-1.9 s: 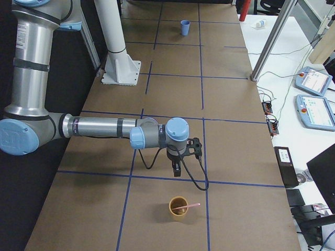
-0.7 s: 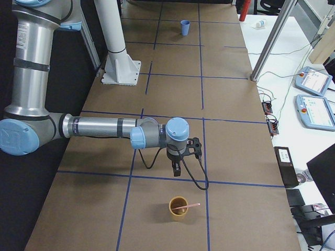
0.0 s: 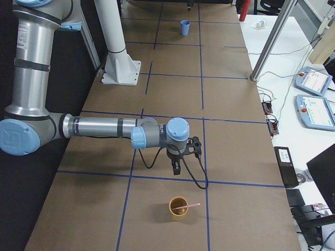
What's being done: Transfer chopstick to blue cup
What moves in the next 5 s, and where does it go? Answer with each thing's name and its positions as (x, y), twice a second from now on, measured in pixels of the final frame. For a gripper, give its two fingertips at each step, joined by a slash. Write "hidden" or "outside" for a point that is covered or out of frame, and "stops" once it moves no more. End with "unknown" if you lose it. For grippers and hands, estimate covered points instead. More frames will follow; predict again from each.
blue cup: (185, 28) (185, 28) (185, 28) (185, 28) (185, 29) (183, 41) (181, 53) (180, 63) (179, 69) stops
robot's left gripper: (192, 7)/(189, 11) (189, 15)/(187, 20) (186, 20)/(184, 24) (185, 23)/(184, 26) (185, 25)/(185, 25) (190, 29)/(190, 30) (183, 50)/(183, 50) (178, 62)/(178, 62) (178, 65)/(178, 66) (178, 61)/(178, 65) (182, 43)/(181, 49)

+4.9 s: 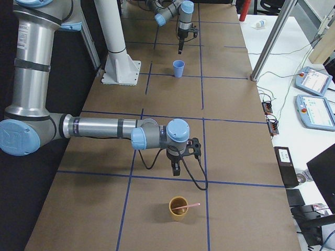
pink chopstick: (186, 207) (186, 207) (186, 207) (186, 207) (186, 207) (186, 207) (186, 207) (189, 203) (191, 197) (191, 182) (194, 151)
robot's left gripper: (180, 48)/(179, 55) (189, 27)/(186, 32) (192, 5)/(189, 9) (189, 1)/(186, 5) stops
robot's right gripper: (173, 155)/(175, 172) (173, 154)/(176, 171) (173, 155)/(176, 172) (173, 166)/(173, 184) (182, 184)/(181, 205) (192, 197)/(193, 218) (195, 202)/(196, 213) (199, 202)/(200, 204) (204, 192)/(204, 194) (203, 178)/(203, 181) (208, 149)/(208, 151)

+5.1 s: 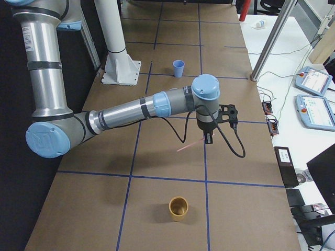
pink chopstick: (195, 143) (198, 109) (194, 81) (191, 71) (189, 65) (187, 59) (185, 60) (182, 63) (181, 65) hidden hidden
robot's left gripper: (187, 1)/(184, 4) outside/(181, 3) outside stops
robot's right gripper: (209, 139)/(209, 140) (209, 108)/(209, 110) (205, 79)/(205, 80) (199, 60)/(198, 61) (195, 55)/(194, 56) (194, 57)/(193, 57) (189, 60)/(189, 61) (188, 61)/(187, 62) (190, 55)/(184, 63) (195, 55)/(191, 64) (202, 67)/(200, 77)

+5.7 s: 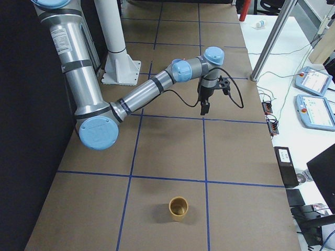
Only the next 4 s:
robot's right gripper: (200, 103)/(202, 116) (182, 136)/(186, 152) (167, 152)/(170, 170) (165, 155)/(166, 173) stops

